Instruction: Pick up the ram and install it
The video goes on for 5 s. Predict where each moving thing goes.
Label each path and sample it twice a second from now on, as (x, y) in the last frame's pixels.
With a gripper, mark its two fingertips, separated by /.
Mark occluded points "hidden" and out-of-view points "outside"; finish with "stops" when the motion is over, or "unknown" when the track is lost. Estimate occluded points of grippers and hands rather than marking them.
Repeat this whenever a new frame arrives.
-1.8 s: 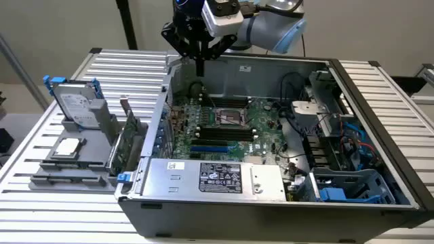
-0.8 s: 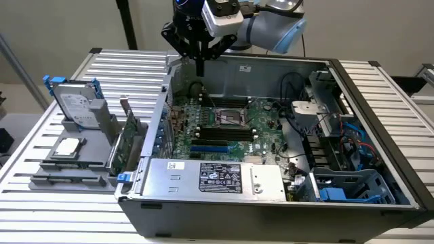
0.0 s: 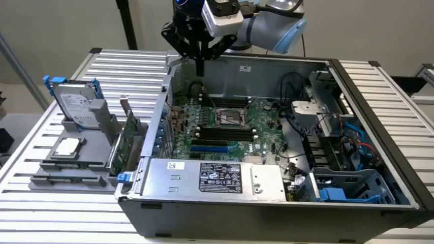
gripper: (201, 73)/(201, 73) (193, 75)/(193, 75) (181, 77)/(181, 77) (169, 79)/(169, 79) (156, 81)/(156, 81) (143, 84)/(143, 84) (130, 86)/(130, 86) (117, 88)/(117, 88) (105, 91)/(105, 91) (94, 94)/(94, 94) (84, 98)/(84, 98)

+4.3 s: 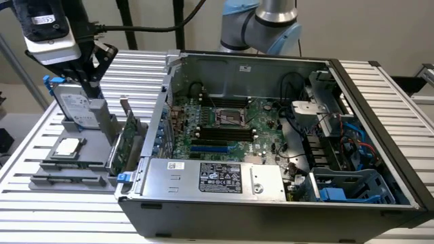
gripper: (99, 93)/(99, 93) (88, 96)/(88, 96) (78, 100)/(78, 100) (68, 104)/(68, 104) (57, 108)/(57, 108) (46, 111)/(46, 111) (34, 114)/(34, 114) stops

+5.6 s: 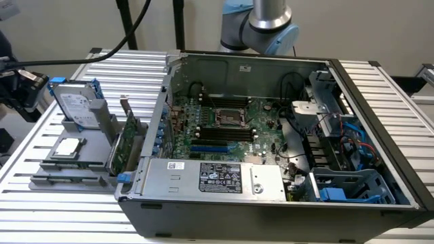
gripper: (36, 116)/(36, 116) (37, 117)/(37, 117) (37, 118)/(37, 118) (38, 119)/(38, 119) (38, 121)/(38, 121) (38, 122)/(38, 122) (39, 123)/(39, 123) (39, 125)/(39, 125) (39, 126)/(39, 126) stops

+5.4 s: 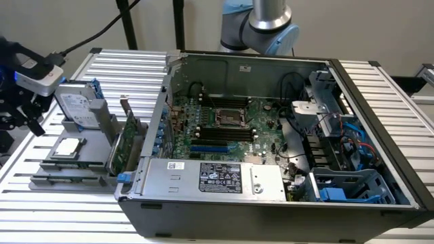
gripper: (40, 131)/(40, 131) (40, 132)/(40, 132) (40, 133)/(40, 133) (41, 135)/(41, 135) (42, 137)/(42, 137) (44, 140)/(44, 140) (46, 143)/(46, 143) (49, 146)/(49, 146) (50, 149)/(50, 149) (51, 151)/(51, 151) (51, 157)/(51, 157)

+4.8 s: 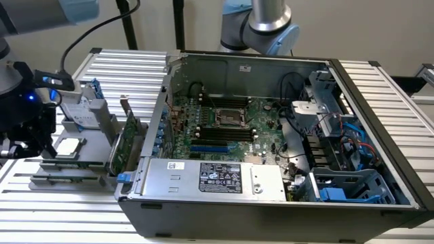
gripper: (50, 154)/(50, 154) (54, 160)/(54, 160) (64, 142)/(42, 179) (65, 145)/(44, 182) (67, 148)/(47, 184) (68, 151)/(48, 187) (69, 153)/(50, 189) (71, 156)/(53, 192) (73, 158)/(55, 194) stops

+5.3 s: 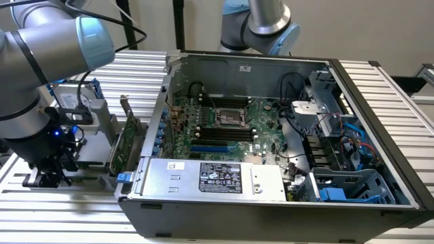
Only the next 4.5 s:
green RAM stick: (66, 179) (66, 179) (66, 179) (66, 179) (66, 179) (66, 179) (66, 179) (66, 178) (63, 175) (58, 169)
gripper: (74, 158)/(57, 193) (74, 158)/(57, 194) (75, 158)/(58, 194) (69, 178)/(69, 178) (70, 178)/(70, 178) (69, 179)/(69, 179) (69, 179)/(69, 179) (69, 179)/(69, 179) (67, 176)/(67, 176) (63, 170)/(63, 170)

